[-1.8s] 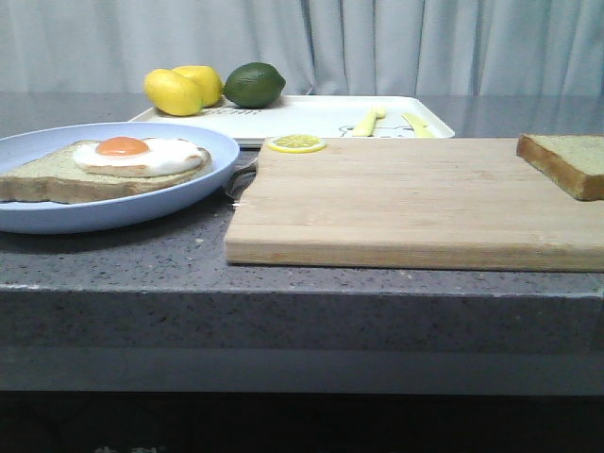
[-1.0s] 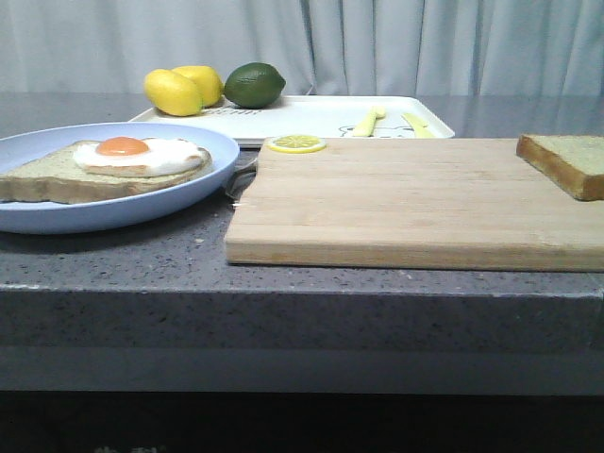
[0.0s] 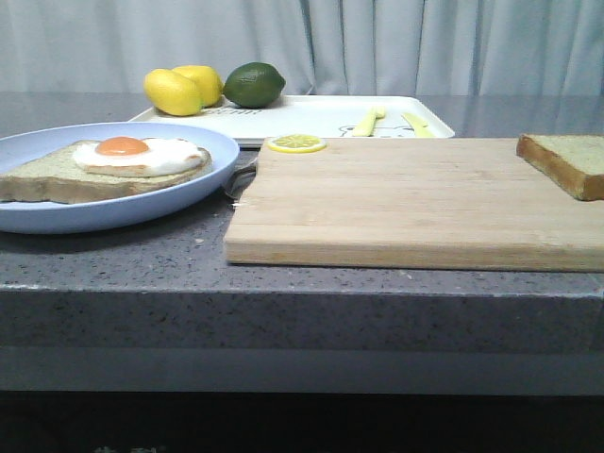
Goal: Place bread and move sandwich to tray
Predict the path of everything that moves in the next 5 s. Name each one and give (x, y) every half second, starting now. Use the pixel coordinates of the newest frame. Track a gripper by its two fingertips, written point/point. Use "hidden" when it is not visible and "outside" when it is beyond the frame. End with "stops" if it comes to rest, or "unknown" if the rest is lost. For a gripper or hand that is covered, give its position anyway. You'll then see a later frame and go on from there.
plain bread slice: (587, 165) (587, 165) (587, 165) (587, 165) (587, 165) (586, 165) (583, 165) (579, 165) (491, 138) (273, 67) (126, 48)
robot's right gripper: outside outside outside outside outside outside outside outside outside outside (175, 7)/(181, 20)

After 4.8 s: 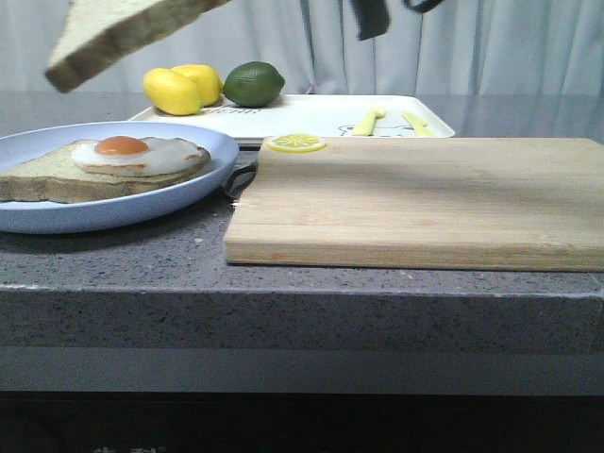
plain bread slice: (137, 23) (108, 88) (91, 132) (94, 139) (94, 139) (94, 139) (94, 139) (94, 139) (94, 139) (94, 138) (93, 132)
robot's right gripper: outside (178, 83)/(184, 94) (159, 82)/(182, 119) (199, 70)/(225, 117) (337, 16)/(337, 16) outside outside outside stops

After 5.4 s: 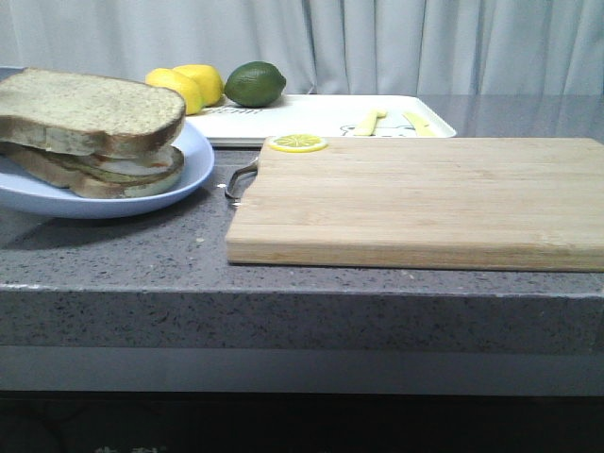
plain bread slice: (87, 112) (136, 36) (243, 46) (261, 78) (267, 83) (273, 85) (280, 85) (278, 87) stops
light blue plate: (80, 153) (131, 72) (240, 76) (260, 106) (264, 109) (269, 112) stops
bread slice with fried egg: (94, 162) (145, 70) (250, 73) (267, 100) (272, 103) (277, 106) (284, 107) (283, 108) stops
robot's left gripper: outside (28, 46)/(31, 45) (166, 63)/(168, 61) (194, 102)/(196, 101) (199, 109)/(202, 106) (193, 94)/(212, 80) (189, 19)/(189, 19) outside (125, 19)/(125, 19) outside outside

